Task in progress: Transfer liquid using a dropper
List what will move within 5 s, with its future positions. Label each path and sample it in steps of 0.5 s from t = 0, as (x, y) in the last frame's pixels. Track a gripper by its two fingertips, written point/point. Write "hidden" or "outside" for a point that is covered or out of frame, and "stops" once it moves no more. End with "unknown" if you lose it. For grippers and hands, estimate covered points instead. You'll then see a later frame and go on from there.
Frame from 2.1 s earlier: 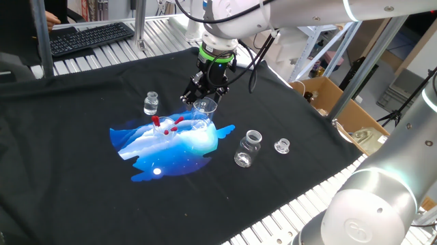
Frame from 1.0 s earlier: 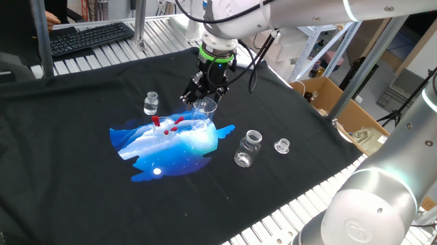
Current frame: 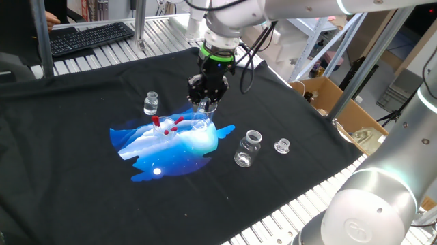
gripper: (194, 110)/(206, 110) (199, 111)/(199, 111) (197, 113)/(197, 113) (195, 114)/(195, 114) (193, 115)/(193, 115) (188, 115)/(188, 115) (183, 114)/(188, 117) (180, 115)/(186, 119) (175, 114)/(185, 120) (176, 117)/(182, 121) (176, 117)/(181, 121)

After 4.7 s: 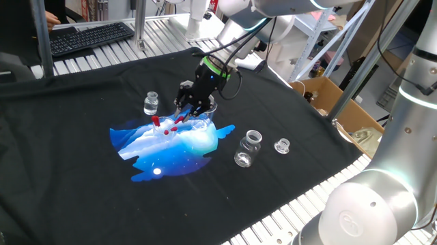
glass dropper with red bulb: (170, 127) (170, 126) (169, 124) (170, 121) (171, 116) (174, 107) (174, 98) (173, 91) (170, 85) (167, 85) (166, 86)
gripper: (176, 117)/(182, 121) (176, 117)/(181, 121) (178, 119)/(178, 119) (176, 114)/(176, 115) (177, 108)/(178, 108) (178, 100)/(178, 100) (178, 88)/(178, 88) (179, 78)/(179, 78) (174, 74)/(175, 74) (169, 71)/(170, 71) (169, 73)/(170, 73)

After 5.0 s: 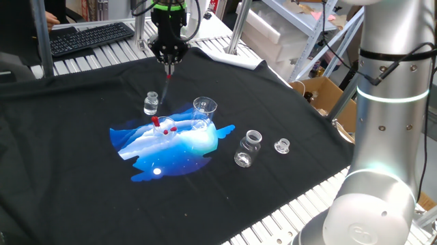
glass dropper with red bulb: (166, 86) (166, 84) (166, 85) (165, 85) (165, 85) (161, 80) (156, 77) (152, 75) (154, 77) (154, 79) (153, 82)
gripper: (169, 73)/(170, 73) (168, 72)/(169, 72) (169, 73)/(170, 73) (169, 73)/(169, 73) (169, 73)/(169, 73) (165, 68)/(166, 68) (158, 63)/(158, 63) (156, 62)/(156, 62) (156, 63)/(156, 63) (157, 67)/(158, 67) (156, 70)/(157, 70)

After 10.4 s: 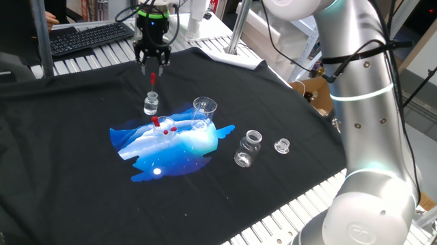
gripper: (146, 73)/(158, 74) (150, 74)/(162, 75) (150, 76)/(162, 77) (153, 79)/(159, 79) (150, 83)/(156, 83) (149, 86)/(155, 86) (150, 87)/(156, 88) (150, 85)/(155, 86) stops

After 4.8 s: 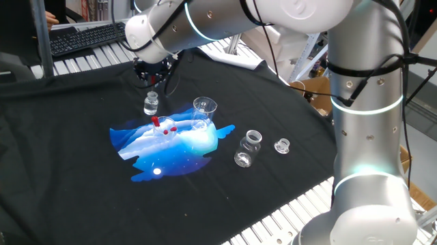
glass dropper with red bulb: (152, 93) (152, 93) (153, 89) (155, 85) (158, 80) (161, 76) (165, 72) (170, 68) (179, 67) stops
gripper: (148, 83)/(154, 84) (150, 83)/(153, 83) (151, 82)/(153, 82) (154, 77)/(156, 77) (158, 71)/(160, 71) (159, 65)/(161, 65) (161, 61)/(164, 61) (170, 58)/(172, 58) (180, 57)/(182, 57) stops

